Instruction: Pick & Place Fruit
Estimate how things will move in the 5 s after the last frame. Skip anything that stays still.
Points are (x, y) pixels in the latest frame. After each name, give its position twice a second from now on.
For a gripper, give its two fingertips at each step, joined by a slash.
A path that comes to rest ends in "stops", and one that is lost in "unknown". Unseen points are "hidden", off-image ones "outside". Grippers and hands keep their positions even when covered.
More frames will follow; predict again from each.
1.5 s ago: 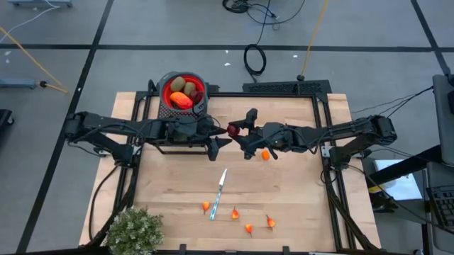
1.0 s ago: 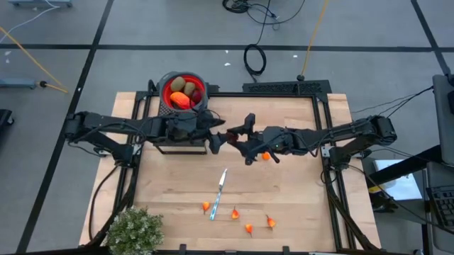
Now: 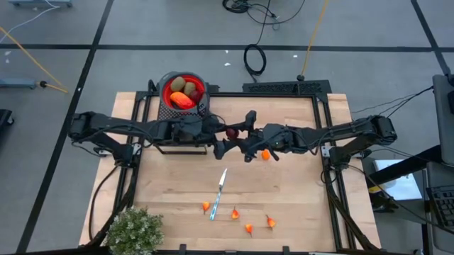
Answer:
dark red plum: (232, 132) (232, 134) (231, 135) (231, 136) (227, 134) (216, 121) (200, 102) (190, 91) (183, 86) hidden hidden
robot's left gripper: (233, 128)/(240, 142) (236, 129)/(242, 142) (236, 133)/(239, 139) (235, 134)/(239, 139) (234, 133)/(237, 139) (222, 119)/(226, 124) (205, 97)/(210, 102) (190, 85)/(197, 89) (185, 83)/(192, 86) (187, 82)/(193, 88) (187, 80)/(190, 89)
robot's right gripper: (228, 138)/(228, 127) (228, 138)/(228, 127) (228, 139)/(228, 128) (228, 140)/(229, 126) (237, 139)/(237, 124) (253, 137)/(253, 127) (257, 135)/(257, 134) (265, 129)/(265, 129) (271, 128)/(271, 128) stops

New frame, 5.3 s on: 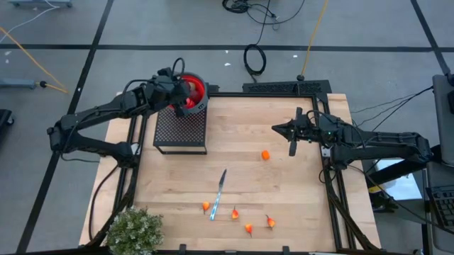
robot's left gripper: (187, 81)/(191, 90) (186, 80)/(191, 89) (183, 82)/(189, 89) (176, 87)/(182, 93) (171, 87)/(178, 92) (171, 91)/(178, 96) (170, 91)/(177, 96) (171, 91)/(177, 96) (169, 89)/(176, 95) (168, 88)/(176, 95) (174, 72)/(183, 78)

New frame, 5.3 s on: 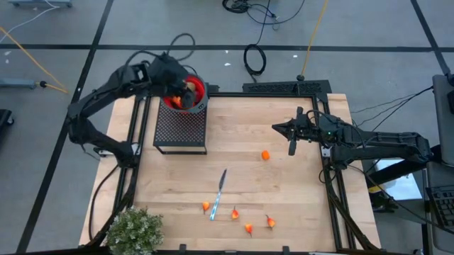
robot's left gripper: (187, 85)/(195, 93) (210, 105)/(211, 107) (211, 120)/(212, 121) (204, 126)/(204, 126) (192, 131)/(192, 131) (181, 133)/(181, 134) (176, 137)/(176, 138) stops
robot's right gripper: (272, 126)/(272, 126) (272, 130)/(272, 130) (270, 140)/(270, 140) (265, 143)/(265, 143) (264, 147)/(264, 147) (264, 148)/(264, 148) (265, 152)/(265, 150) (264, 156)/(269, 146) stops

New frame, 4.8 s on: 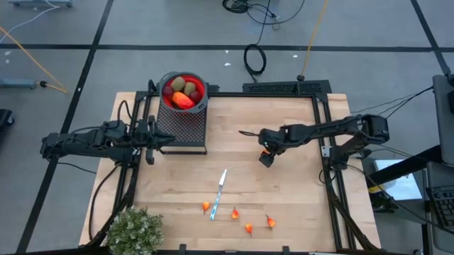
small orange: (265, 155) (265, 155) (262, 155) (259, 155) (255, 151) (251, 146) (248, 142) (248, 141) (248, 137) (246, 135) (244, 134)
robot's left gripper: (176, 138)/(176, 139) (176, 138)/(176, 139) (176, 138)/(176, 139) (176, 137)/(176, 139) (176, 137)/(176, 138) (176, 136)/(176, 137) (179, 132)/(179, 134) (192, 124)/(192, 136) (211, 121)/(213, 135) (231, 123)/(232, 138) (243, 128)/(242, 141)
robot's right gripper: (264, 158)/(271, 148) (265, 158)/(272, 149) (266, 157)/(271, 151) (264, 158)/(266, 155) (250, 152)/(250, 148) (248, 143)/(247, 138) (248, 143)/(247, 138) (248, 143)/(247, 138) (248, 142)/(247, 138) (247, 138)/(246, 136) (244, 136)/(244, 134)

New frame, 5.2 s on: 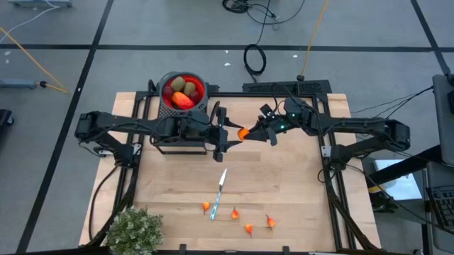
small orange: (243, 134) (241, 133) (239, 133) (238, 133) (236, 133) (221, 118) (202, 100) (188, 93) (183, 93) stops
robot's left gripper: (244, 128)/(242, 141) (243, 127)/(242, 141) (244, 127)/(242, 141) (243, 130)/(242, 138) (241, 130)/(240, 138) (223, 113)/(224, 121) (203, 94)/(208, 101) (187, 91)/(192, 96) (183, 92)/(188, 96) stops

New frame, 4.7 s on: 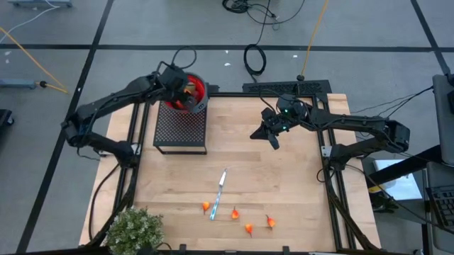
robot's left gripper: (186, 91)/(191, 96) (183, 88)/(189, 93) (183, 88)/(189, 93) (178, 75)/(186, 83) (174, 87)/(178, 92) (171, 107)/(172, 109) (174, 124)/(174, 124) (173, 136)/(173, 137) (169, 140)/(169, 141) stops
robot's right gripper: (250, 137)/(250, 137) (250, 137)/(250, 137) (250, 137)/(250, 137) (250, 138)/(250, 138) (250, 151)/(250, 151) (251, 154)/(251, 154) (258, 156)/(258, 156) (259, 160)/(259, 160) (260, 171)/(260, 171) (270, 187)/(270, 187) (279, 203)/(279, 203)

